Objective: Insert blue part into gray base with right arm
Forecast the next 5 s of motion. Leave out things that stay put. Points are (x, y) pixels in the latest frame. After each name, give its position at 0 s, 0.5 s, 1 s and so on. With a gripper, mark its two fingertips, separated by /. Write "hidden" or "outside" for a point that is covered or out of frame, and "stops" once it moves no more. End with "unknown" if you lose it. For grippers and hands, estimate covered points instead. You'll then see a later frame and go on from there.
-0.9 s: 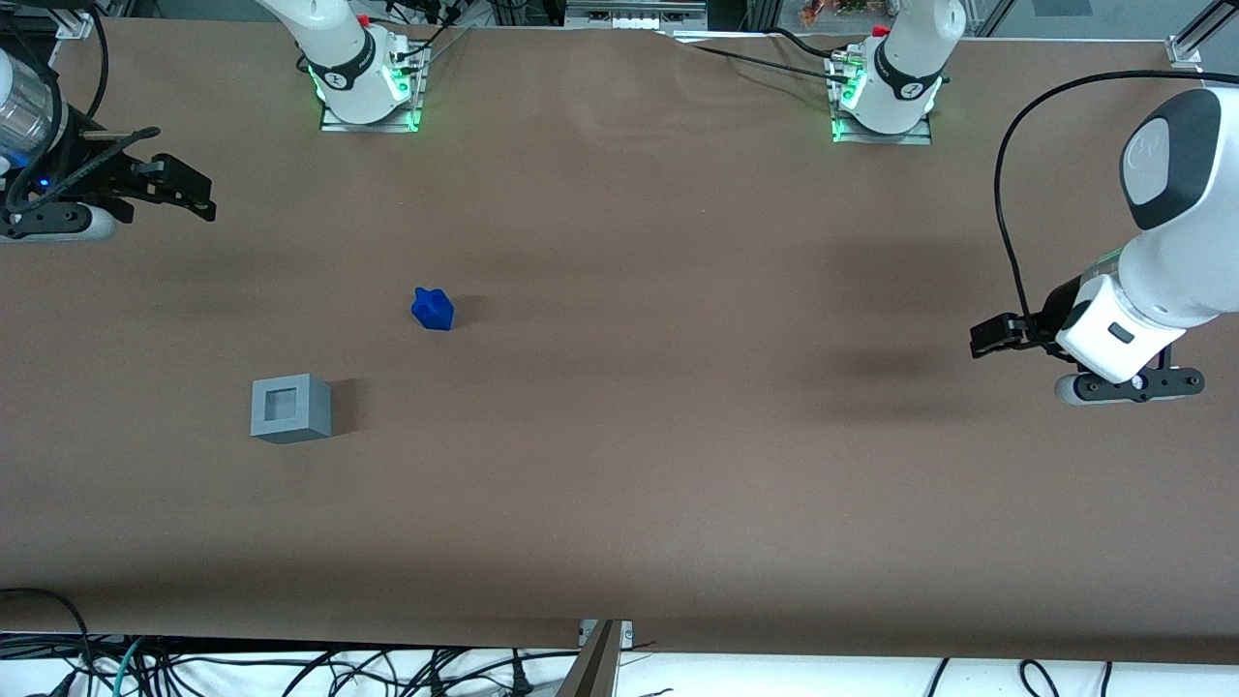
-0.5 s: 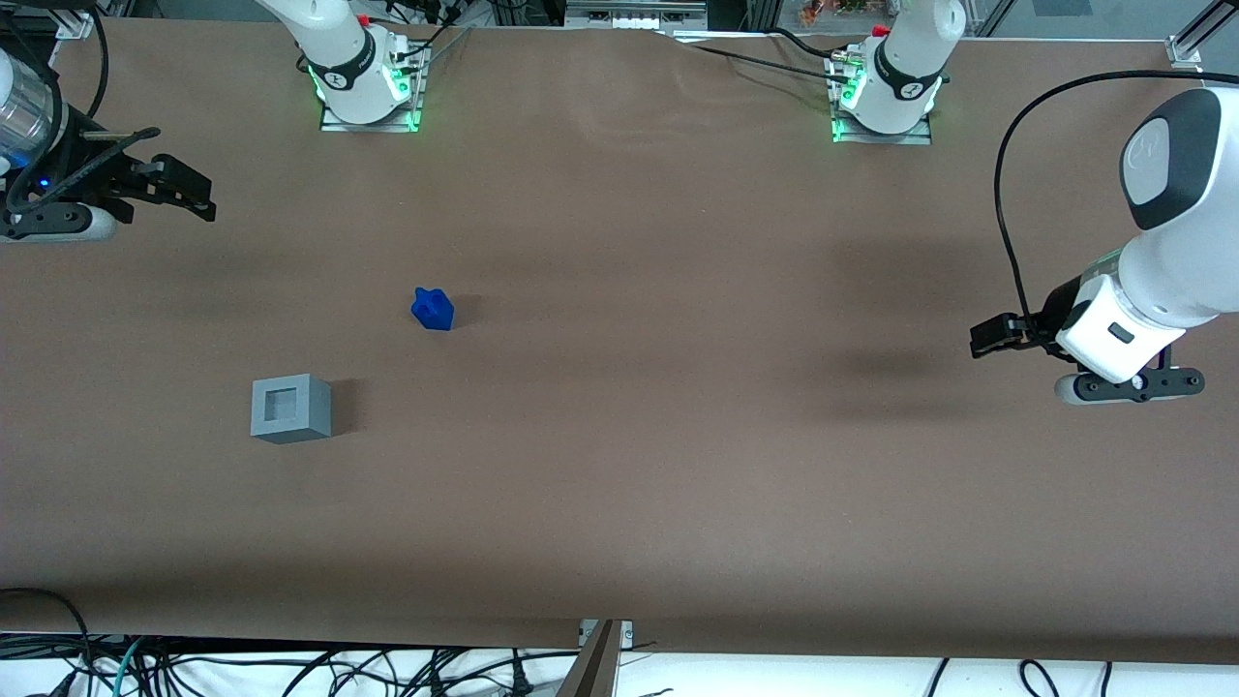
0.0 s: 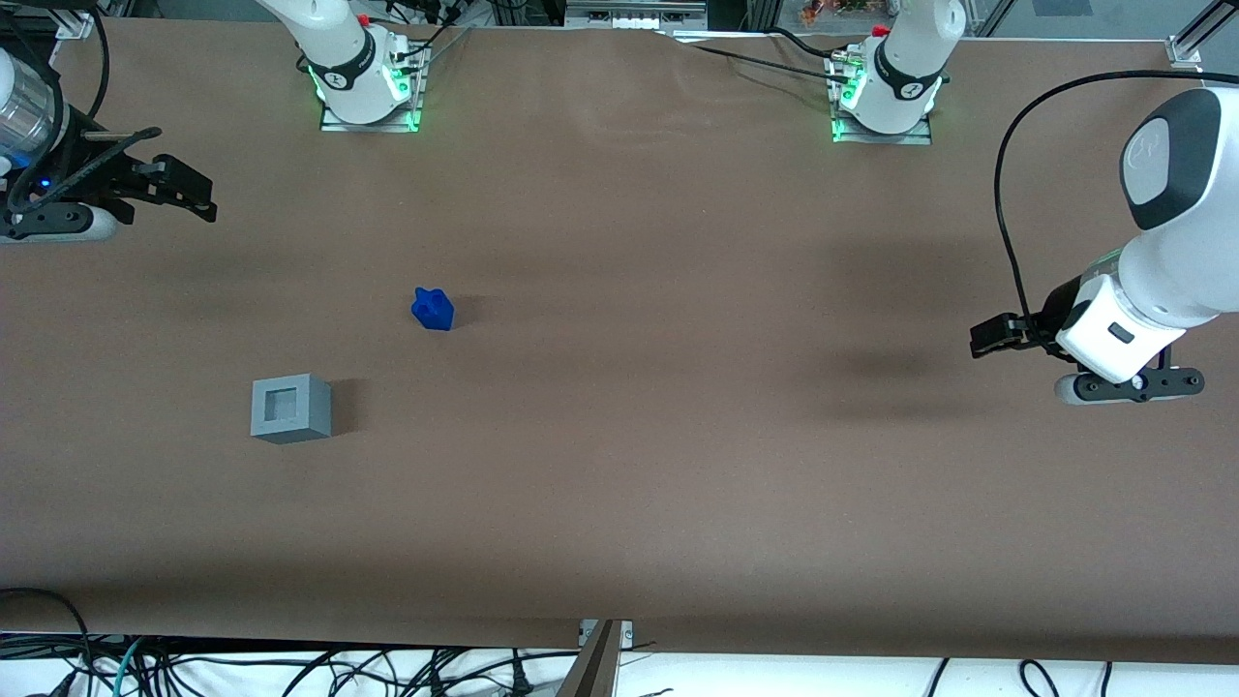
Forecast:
blue part: (434, 308) (434, 308) (434, 308) (434, 308) (434, 308) (434, 308) (434, 308) (434, 308) (442, 311) (443, 312) (402, 317)
gripper: (135, 218)/(210, 215) (135, 217)/(210, 214) (137, 217)/(212, 214) (145, 216)/(219, 212) (208, 235)/(274, 235) (332, 252)/(388, 260) (387, 277)/(436, 284) (413, 297)/(458, 303) (434, 304)/(459, 307) (434, 305)/(459, 307) (400, 304)/(428, 305)

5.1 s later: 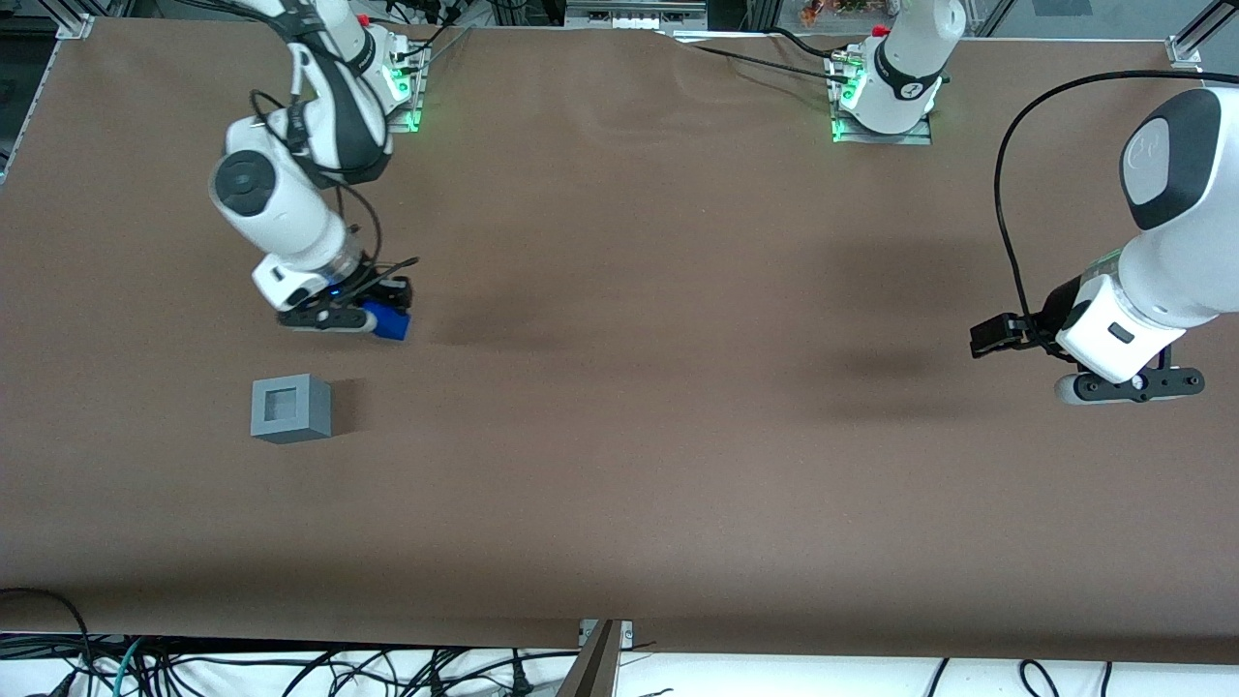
blue part: (387, 319) (313, 357) (259, 388) (263, 397) stops
gripper: (373, 311)/(402, 312) (272, 345)/(303, 342) (244, 384)/(273, 376) (248, 392)/(277, 383) (248, 401)/(277, 392) (252, 401)/(282, 392) (253, 399)/(283, 392) (256, 393)/(284, 386) (254, 399)/(283, 391) (254, 403)/(285, 395) (229, 413)/(284, 405)

